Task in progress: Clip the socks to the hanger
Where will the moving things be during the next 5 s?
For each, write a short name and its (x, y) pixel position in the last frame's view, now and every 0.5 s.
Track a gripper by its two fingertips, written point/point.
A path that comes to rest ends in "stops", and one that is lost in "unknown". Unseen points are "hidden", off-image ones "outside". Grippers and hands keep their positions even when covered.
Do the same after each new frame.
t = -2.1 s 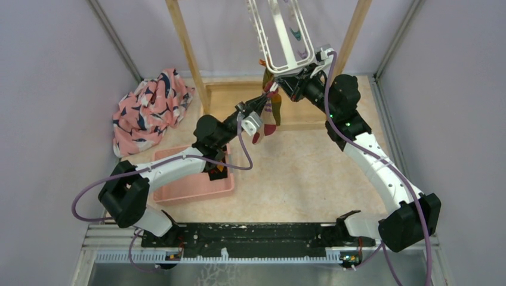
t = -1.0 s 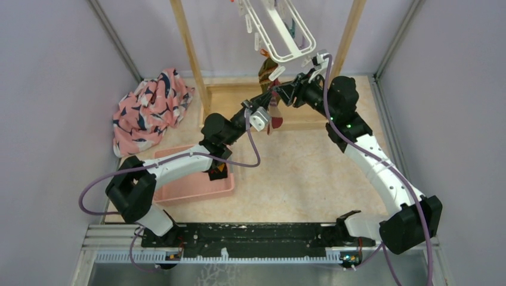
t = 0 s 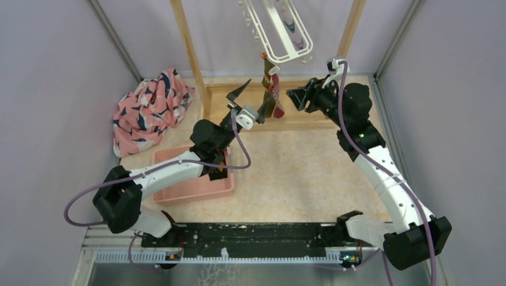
beige and maroon striped sock: (275, 96) (285, 96) (295, 95) (301, 92) (305, 90) stops
olive striped sock: (269, 85) (273, 85) (278, 85) (282, 84) (286, 84) stops
robot's left gripper: (252, 80)/(270, 95) (240, 83)/(262, 100) (243, 97)/(263, 113) (244, 99)/(264, 116) (233, 79)/(257, 90) (234, 66)/(256, 81) (247, 36)/(267, 51) (262, 45)/(276, 58) (268, 38)/(275, 45) (274, 45)/(280, 50) (278, 47)/(278, 47)
robot's right gripper: (289, 90)/(298, 88) (303, 83)/(309, 83) (318, 66)/(318, 66) (322, 38)/(327, 38) (321, 53)/(327, 54) (293, 58)/(302, 57) (299, 72)/(309, 70) (306, 74)/(316, 73) (306, 77)/(316, 76) stops

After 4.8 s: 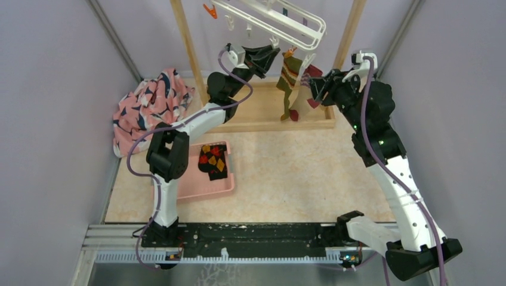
beige and maroon striped sock: (307, 92) (306, 95) (305, 99) (306, 96) (304, 97) (303, 98) (303, 100) (302, 101) (302, 101) (301, 96) (305, 94)
olive striped sock: (289, 85) (287, 89) (285, 94) (286, 90) (284, 92) (283, 94) (283, 95) (283, 96) (283, 96) (282, 91) (285, 89)
robot's left gripper: (276, 45)/(279, 48) (274, 50)/(274, 50) (272, 52)/(272, 52) (272, 53)/(272, 53) (270, 54)/(270, 54) (269, 55)/(269, 55) (269, 54)/(269, 54) (267, 54)/(267, 55) (266, 55)/(266, 55) (266, 57)/(266, 57) (268, 65)/(276, 71)
robot's right gripper: (309, 77)/(320, 76) (301, 75)/(312, 74) (279, 59)/(292, 57) (264, 52)/(281, 49) (251, 43)/(270, 40) (250, 46)/(269, 42) (256, 49)/(274, 46) (250, 45)/(268, 42) (253, 44)/(266, 42) (263, 43)/(265, 43) (266, 42)/(268, 41)

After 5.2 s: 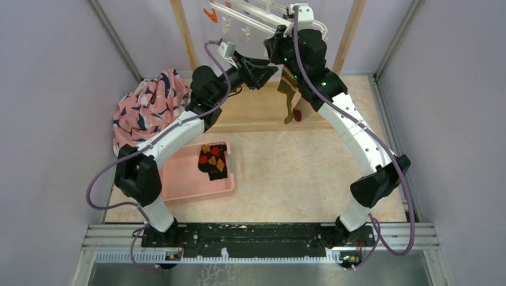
robot's left gripper: (269, 61)/(277, 67) (273, 54)/(276, 56) (276, 52)/(277, 53) stops
robot's right gripper: (267, 41)/(269, 41) (268, 41)/(270, 41) (270, 40)/(272, 39) (266, 40)/(272, 40) (265, 43)/(272, 43) (269, 39)/(277, 39) (270, 37)/(279, 36) (268, 39)/(278, 39) (265, 40)/(275, 39) stops

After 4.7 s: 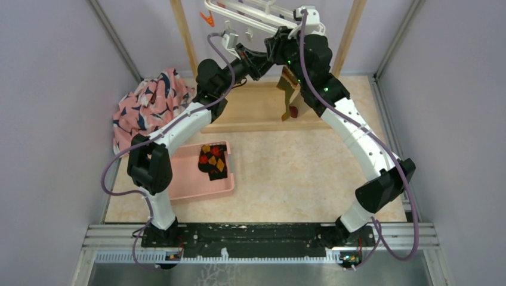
olive striped sock: (288, 88) (289, 90) (286, 89) (289, 89) (288, 89) (288, 89) (288, 89) (289, 89) (292, 88) (297, 88) (298, 88)
black argyle sock: (213, 161) (213, 161) (213, 161) (213, 161) (213, 161) (213, 161) (213, 157) (213, 150) (230, 135) (276, 125) (267, 149)
robot's left gripper: (277, 55)/(278, 56) (277, 56)/(278, 57) (269, 71)/(272, 73) (242, 101)/(251, 104) (196, 151)/(214, 147) (201, 169)/(212, 167) (208, 164)/(208, 164) (213, 137)/(213, 137) (234, 124)/(234, 124) (271, 112)/(271, 112) (246, 161)/(247, 161)
robot's right gripper: (267, 39)/(275, 38) (272, 39)/(273, 39) (273, 38)/(274, 38) (272, 38)/(272, 38) (273, 39)/(274, 39) (272, 39)/(273, 39) (272, 39)/(273, 39) (272, 40)/(273, 40) (275, 40)/(276, 40) (284, 39)/(285, 39) (285, 39)/(286, 39)

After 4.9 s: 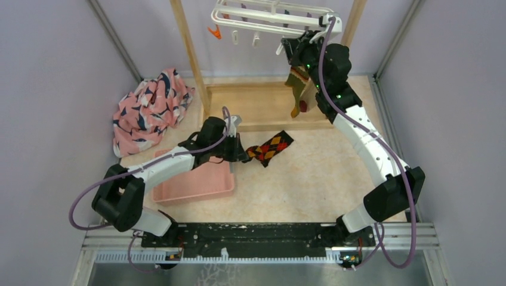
white clip hanger: (273, 17) (273, 17) (275, 17) (278, 18) (280, 18) (282, 18) stops
olive striped sock: (298, 88) (298, 88) (300, 87) (304, 87) (304, 86) (305, 85) (304, 85) (307, 87) stops
black argyle sock: (268, 149) (263, 153) (263, 153) (263, 153) (263, 153) (262, 153) (262, 155) (261, 157) (261, 158) (262, 162) (262, 163)
robot's left gripper: (248, 157)/(248, 157) (236, 148)/(249, 151) (265, 127)/(277, 134) (278, 125)/(289, 133) (280, 128)/(290, 137) (279, 132)/(289, 139) (280, 134)/(283, 136) (278, 135)/(289, 142) (278, 138)/(280, 139) (272, 139)/(283, 144) (268, 142)/(284, 150)
robot's right gripper: (286, 39)/(286, 39) (285, 39)/(286, 39) (288, 39)/(288, 39) (292, 38)/(293, 38) (294, 38)/(295, 38) (296, 38)/(296, 38) stops

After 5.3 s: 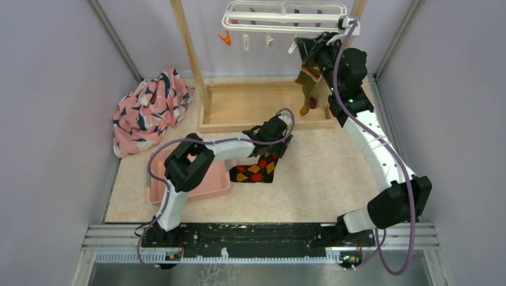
black argyle sock: (262, 164) (257, 166) (262, 154) (276, 119) (281, 91) (279, 85) stops
robot's left gripper: (267, 143)/(281, 151) (266, 150)/(266, 150) (270, 123)/(270, 123) (282, 95)/(282, 95) (284, 68)/(284, 68) (285, 62)/(285, 62) (285, 58)/(285, 58) (286, 60)/(286, 60) (285, 61)/(285, 61) (286, 59)/(286, 59) (287, 54)/(287, 54)

